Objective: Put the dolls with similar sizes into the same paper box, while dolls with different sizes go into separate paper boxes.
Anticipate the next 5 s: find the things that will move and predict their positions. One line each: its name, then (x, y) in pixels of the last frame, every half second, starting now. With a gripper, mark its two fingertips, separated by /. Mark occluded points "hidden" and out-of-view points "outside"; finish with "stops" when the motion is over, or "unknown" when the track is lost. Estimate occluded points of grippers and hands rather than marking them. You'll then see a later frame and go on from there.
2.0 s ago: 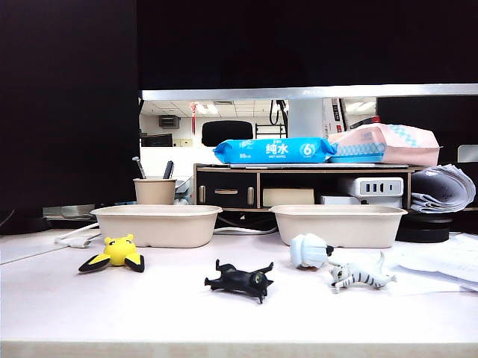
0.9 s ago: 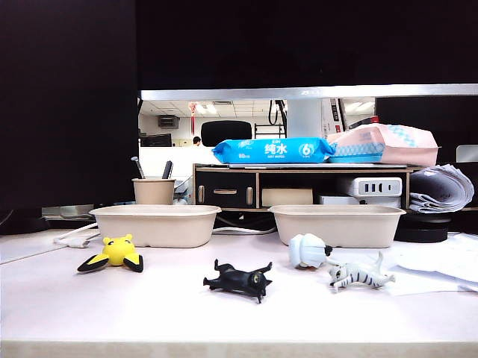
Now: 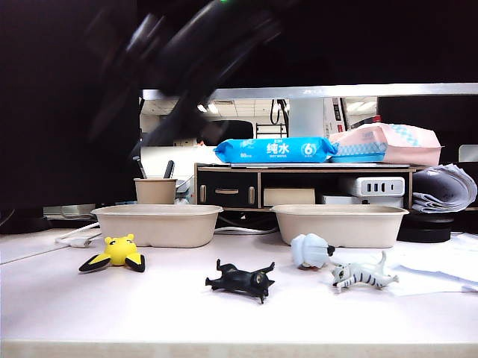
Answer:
yellow doll with black ears: (114, 254) (114, 253) (114, 246) (142, 150) hidden hidden hidden hidden hidden hidden hidden
round pale blue doll: (310, 251) (310, 251) (310, 251) (310, 251) (310, 251) (310, 251) (310, 251) (310, 251) (310, 250) (288, 245) (241, 210)
robot's left gripper: outside outside outside outside outside (2, 203)/(2, 203) (23, 215)/(23, 215) (16, 242)/(16, 242) stops
robot's right gripper: (96, 126)/(135, 152) (92, 243)/(144, 249) (101, 257)/(127, 259) (152, 156)/(170, 161) (134, 192)/(165, 201) (209, 145)/(242, 152) (297, 189)/(337, 185) (284, 226)/(327, 221) (303, 277)/(350, 270) (274, 264)/(318, 261) (273, 258)/(304, 257)

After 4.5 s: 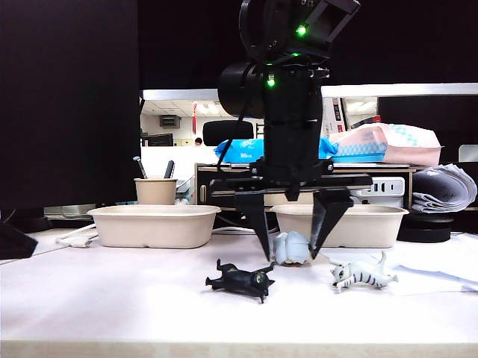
round pale blue doll: (292, 248) (245, 213) (198, 177) (177, 162) hidden hidden hidden hidden hidden hidden hidden
black cat figurine: (241, 281) (241, 281) (241, 281) (241, 281) (241, 281) (241, 281) (241, 281) (245, 282) (247, 285) (257, 256) (267, 218)
robot's left gripper: (16, 241)/(16, 241) (16, 241)/(16, 241) (12, 198)/(12, 198) outside outside (10, 232)/(10, 232) (4, 283)/(4, 283) (5, 281)/(5, 281) (6, 277)/(6, 277) (21, 187)/(21, 187) (16, 114)/(16, 114)
robot's right gripper: (273, 265)/(317, 262) (273, 258)/(304, 257) (201, 203)/(227, 214) (167, 181)/(186, 196) (154, 161)/(178, 184) (177, 118)/(211, 142) (201, 224)/(245, 225) (218, 287)/(259, 276) (240, 304)/(259, 298) (250, 277)/(265, 273) (270, 210)/(284, 209)

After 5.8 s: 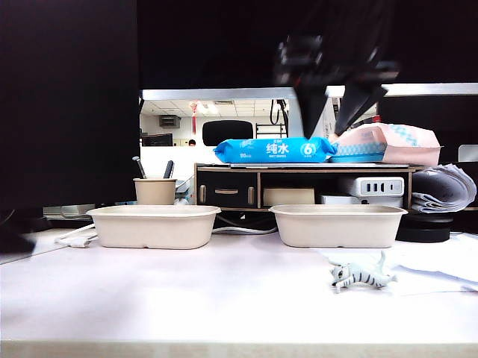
white striped cat figurine: (361, 274) (361, 274) (361, 275) (357, 273) (330, 237) (326, 195) (324, 175) hidden hidden hidden hidden
robot's left gripper: (19, 225)/(19, 225) (14, 267)/(14, 267) (14, 275)/(14, 275) (14, 275)/(14, 275) (20, 252)/(20, 252) (25, 167)/(25, 167) (3, 136)/(3, 136) outside outside outside outside
robot's right gripper: (306, 148)/(336, 144) (361, 219)/(375, 210) (374, 293)/(383, 275) (367, 288)/(371, 282) (339, 252)/(344, 248) (312, 183)/(318, 180) (323, 176)/(331, 173) (321, 176)/(336, 172) (326, 29)/(326, 29) outside outside

